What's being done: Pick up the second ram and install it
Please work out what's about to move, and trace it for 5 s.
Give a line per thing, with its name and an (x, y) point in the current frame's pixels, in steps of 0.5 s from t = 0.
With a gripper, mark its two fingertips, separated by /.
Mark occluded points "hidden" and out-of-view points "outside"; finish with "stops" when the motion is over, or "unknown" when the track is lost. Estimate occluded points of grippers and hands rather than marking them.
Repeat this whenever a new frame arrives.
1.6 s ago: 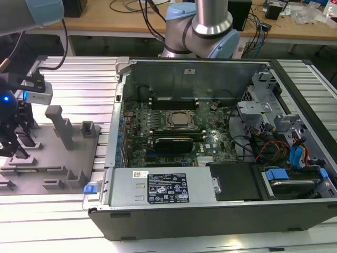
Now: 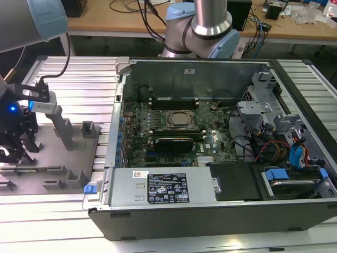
gripper: (30, 155)/(24, 166) (32, 157)/(26, 167) (32, 160)/(26, 171) (30, 164)/(24, 174) (31, 168)/(26, 178) (31, 169)/(26, 177) (29, 173)/(28, 174) (29, 173)/(28, 174) (29, 172)/(28, 174) (27, 170)/(26, 172) (26, 170)/(26, 171)

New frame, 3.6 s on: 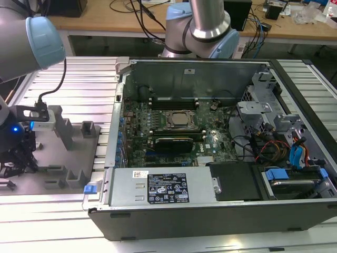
green RAM stick: (33, 170) (32, 169) (31, 168) (30, 167) (29, 165) (29, 164) (27, 163) (26, 161) (24, 158) (23, 156) (21, 153)
gripper: (29, 173)/(28, 174) (28, 172)/(28, 173) (27, 170)/(26, 172) (26, 170)/(25, 171) (25, 168)/(24, 170) (24, 167)/(23, 168) (23, 166)/(22, 167) (21, 164)/(20, 165) (18, 161)/(17, 162) (16, 159)/(16, 160) (14, 156)/(14, 157)

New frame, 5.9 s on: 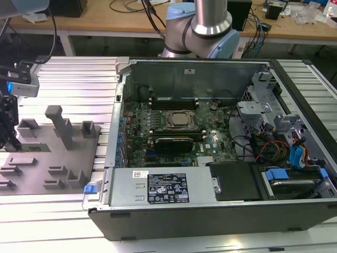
green RAM stick: (17, 148) (15, 145) (13, 142) (12, 140) (11, 138) (9, 135) (8, 133) (6, 129) (5, 127) (4, 123) (2, 118)
gripper: (11, 151)/(10, 152) (8, 148)/(7, 149) (7, 145)/(6, 147) (6, 143)/(5, 145) (4, 141)/(3, 143) (3, 138)/(2, 140) (1, 135)/(0, 137) outside outside outside outside

